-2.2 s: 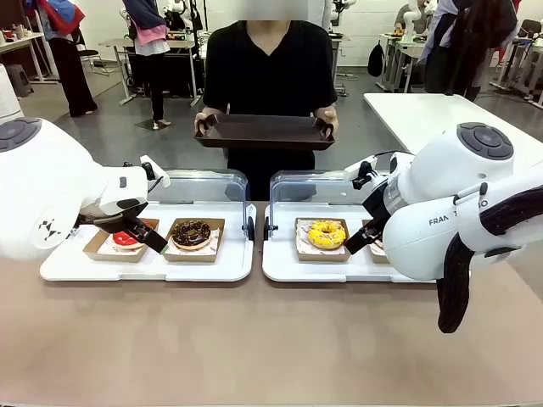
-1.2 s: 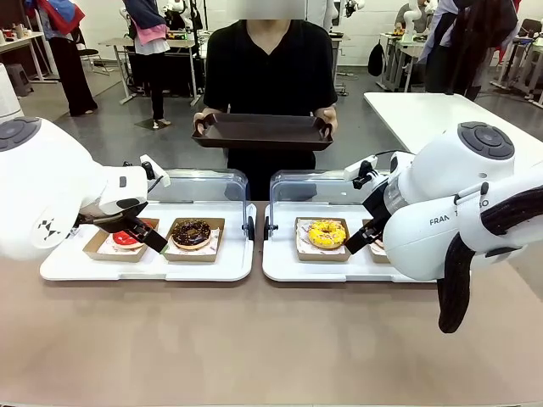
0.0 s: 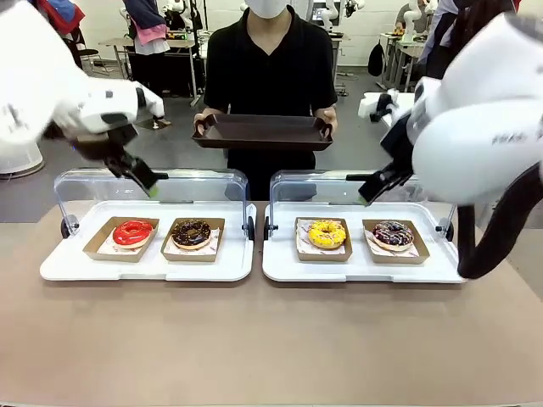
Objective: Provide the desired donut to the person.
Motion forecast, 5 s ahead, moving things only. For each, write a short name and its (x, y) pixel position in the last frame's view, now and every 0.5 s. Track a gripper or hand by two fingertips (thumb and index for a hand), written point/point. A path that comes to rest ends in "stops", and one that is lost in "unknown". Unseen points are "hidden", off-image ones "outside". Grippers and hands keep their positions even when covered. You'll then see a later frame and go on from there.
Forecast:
dark brown serving tray: (262, 131) (262, 131) (262, 131) (263, 131) (262, 131) (262, 131) (262, 133) (260, 133) (258, 134) (254, 135) (248, 137)
hand on the left: (204, 117)/(200, 131) (204, 117)/(200, 131) (204, 117)/(200, 131) (204, 117)/(201, 131) (204, 115)/(200, 130) (208, 116)/(201, 130) (208, 120)/(201, 133) (207, 120)/(200, 133) (206, 121)/(199, 134) (202, 122)/(194, 135) (196, 125)/(188, 138)
hand on the right: (325, 114)/(327, 132) (325, 114)/(327, 132) (325, 113)/(327, 132) (326, 113)/(327, 132) (325, 112)/(327, 131) (325, 112)/(327, 132) (325, 111)/(328, 129) (324, 103)/(330, 119) (323, 96)/(332, 109) (323, 110)/(327, 127) (323, 126)/(319, 147)
robot's left gripper: (154, 198)/(125, 180) (137, 160)/(103, 142) (139, 162)/(106, 145) (105, 147)/(97, 141) (31, 137)/(38, 136) (0, 139)/(10, 140) outside stops
robot's right gripper: (395, 186)/(362, 204) (414, 157)/(378, 180) (413, 159)/(378, 182) (438, 146)/(438, 154) (488, 145)/(512, 141) (515, 129)/(540, 125) stops

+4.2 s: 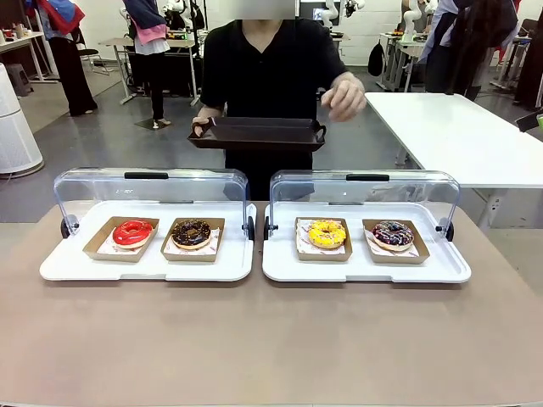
dark brown serving tray: (257, 134) (251, 136) (245, 138) (242, 139) (245, 139) (249, 138) (253, 137) stops
hand on the left: (206, 120)/(198, 133) (200, 123)/(192, 136) (193, 126)/(186, 139) (190, 128)/(183, 141) (193, 127)/(186, 140) (199, 124)/(192, 137) (204, 122)/(196, 135) (207, 121)/(200, 134) stops
hand on the right: (323, 101)/(332, 114) (323, 117)/(324, 135) (323, 133)/(316, 156) (323, 142)/(312, 168) (325, 141)/(315, 166) (328, 138)/(317, 163) stops
robot's right gripper: (519, 127)/(539, 125) (519, 127)/(539, 125) (519, 127)/(539, 125) (519, 127)/(539, 125) (512, 130)/(533, 128) (418, 163)/(433, 172) (367, 193)/(376, 214) (358, 203)/(368, 226) (359, 203)/(369, 225) (348, 206)/(356, 229) (311, 230)/(311, 257)

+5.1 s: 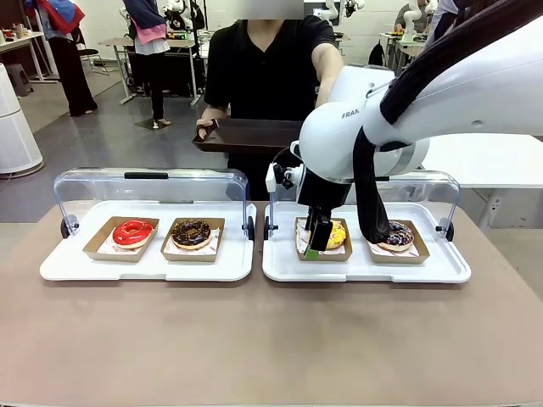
robot's right gripper: (309, 232)/(308, 259) (308, 230)/(308, 257) (300, 238)/(302, 263) (299, 238)/(301, 263) (300, 236)/(301, 261) (301, 241)/(302, 266) (302, 242)/(303, 267) (304, 248)/(304, 268) (303, 253)/(303, 266) (303, 259)/(303, 262) (302, 259)/(302, 260)

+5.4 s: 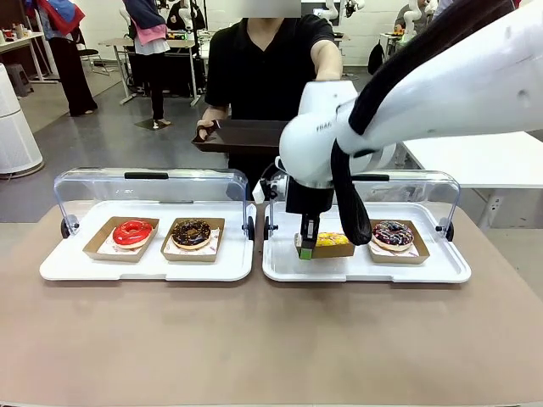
yellow donut in paper box: (325, 244) (313, 210) (301, 176) (294, 154) (294, 152) (294, 153) (294, 153) (295, 140) (297, 122) (299, 127) (299, 135)
dark brown serving tray: (257, 137) (256, 138) (255, 138) (255, 138) (257, 139) (256, 141) (254, 155) stops
hand on the left: (210, 124)/(202, 137) (209, 124)/(201, 137) (208, 124)/(199, 137) (207, 124)/(198, 137) (206, 124)/(198, 137) (193, 121)/(185, 139) (178, 133)/(172, 155) stops
hand on the right: (325, 141)/(316, 165) (332, 126)/(327, 148) (339, 112)/(338, 132) (339, 110)/(340, 128) (327, 128)/(329, 142) (341, 127)/(339, 148) (336, 138)/(339, 161) (335, 137)/(338, 161) (336, 136)/(337, 160) stops
robot's right gripper: (304, 259)/(304, 259) (300, 256)/(300, 256) (272, 187)/(272, 188) (264, 167)/(264, 167) (264, 165)/(264, 165) (264, 165)/(264, 166) (264, 165)/(264, 166) (262, 149)/(262, 149) (275, 132)/(275, 132) (273, 130)/(273, 130) (276, 142)/(276, 142)

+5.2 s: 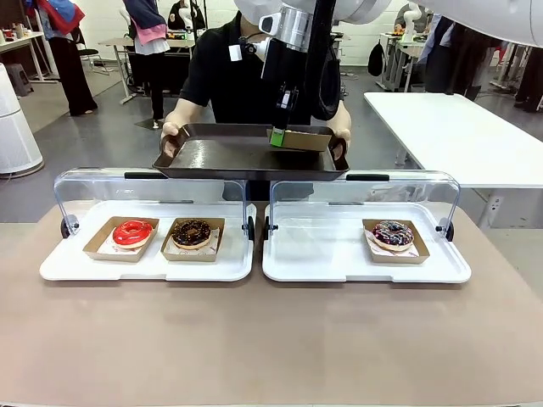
yellow donut in paper box: (300, 139) (298, 148) (293, 151) (290, 149) (290, 146) (297, 136) (305, 129) (308, 133) stops
dark brown serving tray: (252, 152) (251, 152) (248, 152) (244, 151) (245, 149) (254, 139) (267, 132) (274, 136) stops
hand on the left: (175, 131)/(169, 153) (174, 132)/(168, 154) (171, 132)/(166, 154) (168, 132)/(163, 152) (168, 130)/(163, 150) (180, 120)/(174, 139) (200, 116)/(195, 132) (211, 121)/(207, 137) (210, 121)/(206, 138) (205, 114)/(203, 135) (200, 108)/(201, 133)
hand on the right: (337, 134)/(337, 156) (335, 134)/(336, 157) (331, 133)/(332, 156) (327, 132)/(328, 154) (327, 132)/(328, 152) (332, 121)/(334, 142) (335, 114)/(338, 134) (331, 118)/(338, 137) stops
robot's right gripper: (275, 145)/(275, 145) (282, 142)/(278, 152) (285, 146)/(280, 156) (286, 138)/(283, 150) (336, 104)/(340, 119) (401, 137)/(411, 156) (423, 155)/(432, 175) stops

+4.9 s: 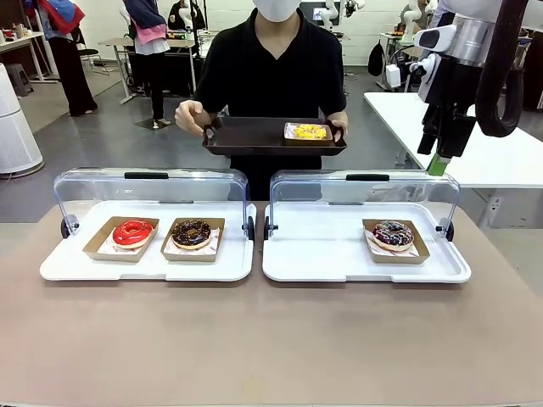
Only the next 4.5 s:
yellow donut in paper box: (308, 133) (307, 134) (307, 134) (305, 135) (304, 134) (303, 133) (298, 133) (293, 132) stops
dark brown serving tray: (275, 137) (274, 137) (273, 137) (272, 137) (270, 137) (269, 136) (265, 136) (260, 136) stops
hand on the left: (200, 108)/(201, 133) (200, 110)/(201, 133) (200, 113)/(202, 134) (199, 114)/(202, 134) (174, 90)/(168, 111) (119, 101)/(107, 122) (94, 126)/(83, 150) (93, 135)/(87, 165) stops
hand on the right: (332, 121)/(338, 139) (332, 122)/(337, 139) (332, 123)/(336, 140) (331, 123)/(336, 140) (330, 123)/(335, 139) (329, 122)/(333, 139) (324, 122)/(328, 137) (317, 121)/(322, 137) stops
robot's left gripper: outside outside outside outside outside outside outside outside outside (13, 216)/(34, 184)
robot's right gripper: (424, 155)/(433, 175) (451, 136)/(476, 153) (485, 140)/(508, 159) (495, 157)/(523, 179) stops

